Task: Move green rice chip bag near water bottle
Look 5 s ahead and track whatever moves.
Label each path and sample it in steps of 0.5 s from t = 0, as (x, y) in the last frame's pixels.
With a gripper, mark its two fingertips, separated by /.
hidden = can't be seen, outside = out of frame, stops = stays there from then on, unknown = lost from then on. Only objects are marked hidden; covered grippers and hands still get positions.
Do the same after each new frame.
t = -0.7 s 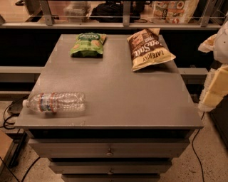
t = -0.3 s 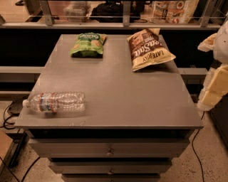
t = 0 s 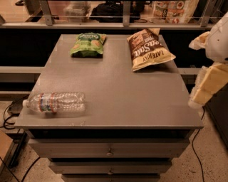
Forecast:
robot gripper: (193, 105)/(190, 45) (160, 98)/(159, 43) (139, 92)/(142, 42) (123, 86)/(131, 42) (107, 80)/(121, 42) (101, 73)/(117, 40) (98, 69)/(115, 39) (93, 66)/(112, 39) (87, 61)/(106, 37) (84, 59)/(103, 38) (82, 58)/(100, 38)

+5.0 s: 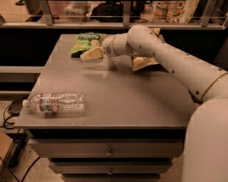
green rice chip bag: (88, 45) (85, 44) (82, 42) (80, 41) (79, 41) (77, 44) (76, 49) (76, 55) (78, 61) (81, 69) (82, 73)
robot gripper: (82, 58)/(100, 38) (84, 55)/(97, 42) (86, 51)/(93, 45) (86, 47)/(90, 42) (83, 43)/(87, 39) (82, 46)/(86, 41) (82, 50)/(86, 46) (83, 56)/(87, 51) (86, 63)/(90, 58) (90, 71)/(94, 65) (88, 78)/(98, 66)

